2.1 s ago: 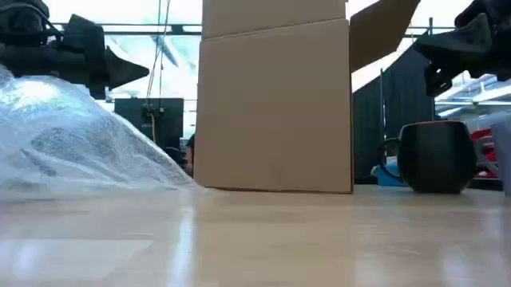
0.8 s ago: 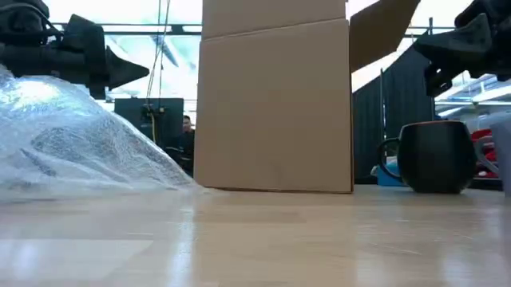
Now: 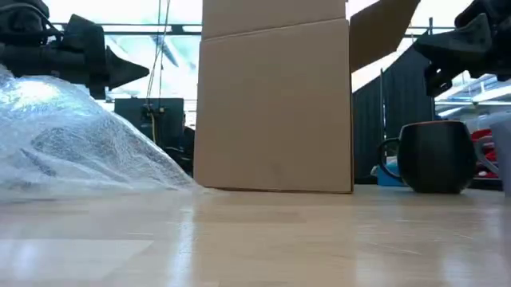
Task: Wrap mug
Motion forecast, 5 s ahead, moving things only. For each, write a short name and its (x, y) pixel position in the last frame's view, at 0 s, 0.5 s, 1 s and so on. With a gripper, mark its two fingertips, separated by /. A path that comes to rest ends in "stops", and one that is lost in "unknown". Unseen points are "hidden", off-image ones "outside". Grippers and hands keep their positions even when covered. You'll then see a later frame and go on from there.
left gripper: (148, 72)/(145, 73) (148, 72)/(145, 73) (148, 72)/(145, 73) (148, 72)/(145, 73) (148, 72)/(145, 73) (142, 56)/(139, 58) (136, 40)/(133, 42) (130, 29)/(128, 32) (139, 23)/(135, 25) (145, 8)/(142, 11) (144, 1)/(141, 2)
right gripper: (413, 45)/(418, 48) (413, 45)/(418, 48) (413, 45)/(418, 48) (413, 45)/(418, 48) (413, 45)/(418, 48) (413, 45)/(418, 48) (413, 45)/(418, 48) (413, 45)/(418, 48) (416, 27)/(421, 30) (421, 3)/(426, 6) (423, 0)/(428, 0)

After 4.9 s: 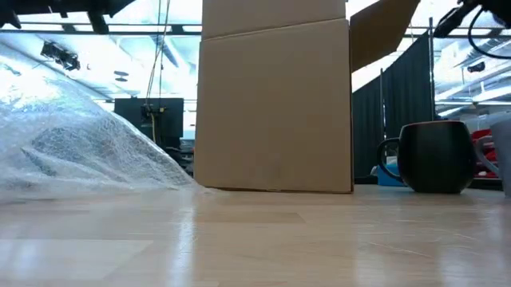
gray mug: (508, 156) (508, 156) (508, 156) (508, 156) (508, 156) (508, 156) (508, 156) (505, 154) (493, 138) (483, 126) (478, 127)
left gripper: (140, 0)/(137, 0) (160, 5)/(157, 8) (183, 6)/(180, 9) outside outside outside outside outside outside outside outside
right gripper: (423, 0)/(428, 0) outside outside outside outside outside (509, 124)/(509, 128) (509, 134)/(509, 129) (509, 110)/(502, 108) (509, 94)/(494, 93) (499, 103)/(487, 99)

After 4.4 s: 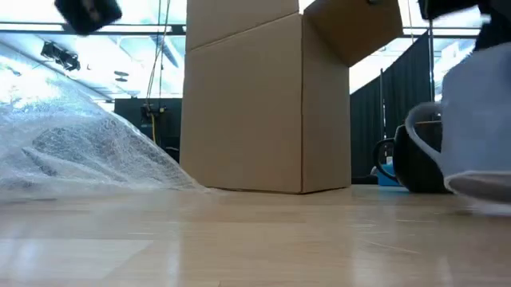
bubble wrap sheet: (68, 143) (68, 143) (68, 143) (68, 144) (69, 147) (71, 151) (76, 150) (96, 137) (109, 112) (115, 86) (118, 71)
gray mug: (484, 125) (479, 127) (474, 129) (470, 130) (470, 131) (471, 132) (473, 133) (483, 134) (490, 140) (486, 143) (479, 143)
left gripper: outside outside outside (99, 103)/(119, 100) (102, 120)/(121, 115) (105, 137)/(124, 130) (113, 144)/(130, 136) (141, 109)/(150, 104) (158, 58)/(163, 54) outside outside
right gripper: (509, 92)/(495, 92) (501, 101)/(488, 97) (492, 110)/(481, 103) (484, 118)/(476, 108) (484, 119)/(476, 109) (484, 120)/(476, 109) (487, 121)/(479, 111) (502, 125)/(491, 115) (509, 127)/(497, 119) (491, 127)/(486, 119) (475, 127)/(476, 118)

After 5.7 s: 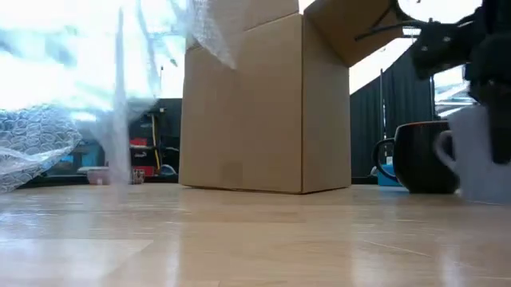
cardboard box: (268, 96) (268, 96) (268, 95) (267, 95) (264, 94) (255, 95) stops
bubble wrap sheet: (104, 44) (100, 33) (108, 43) (114, 59) (119, 63) (117, 64) (92, 65) (88, 57) (80, 52) (69, 52) (76, 52)
right gripper: (500, 163)/(492, 150) (505, 152)/(495, 142) (470, 112)/(463, 104) (421, 79)/(424, 74) (331, 81)/(337, 78) (281, 59)/(290, 63) (356, 27)/(361, 28) (371, 96)/(375, 92) (310, 74)/(315, 77) (324, 7)/(330, 10) (308, 24)/(314, 27)

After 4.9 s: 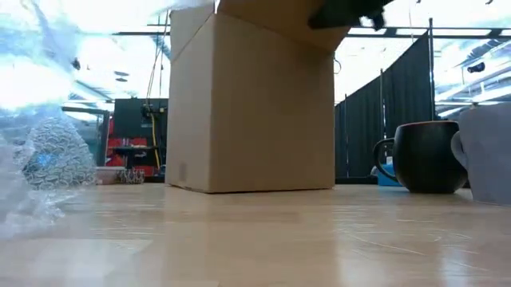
cardboard box: (252, 96) (252, 96) (232, 96) (205, 97) stops
bubble wrap sheet: (76, 52) (76, 52) (82, 56) (90, 61) (117, 70) (161, 86) (172, 96) (159, 94) (132, 85) (109, 85) (159, 96)
right gripper: (308, 24)/(314, 27) outside (328, 21)/(332, 23) (305, 22)/(310, 23) (327, 0)/(332, 0) outside outside outside outside outside outside

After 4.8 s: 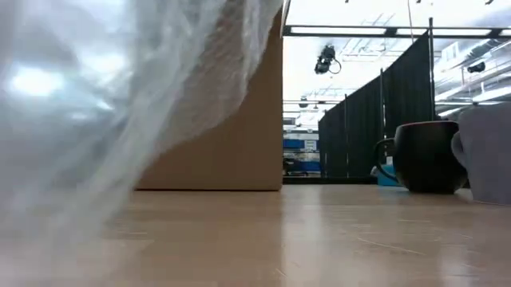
bubble wrap sheet: (100, 100) (248, 90) (350, 91) (366, 92) (398, 39) (352, 76) (307, 113) (281, 135) (286, 132) (287, 133) (290, 161)
left gripper: outside outside outside outside outside outside outside (165, 107)/(172, 103) (167, 96)/(174, 92) (161, 92)/(167, 88) (160, 114)/(167, 107)

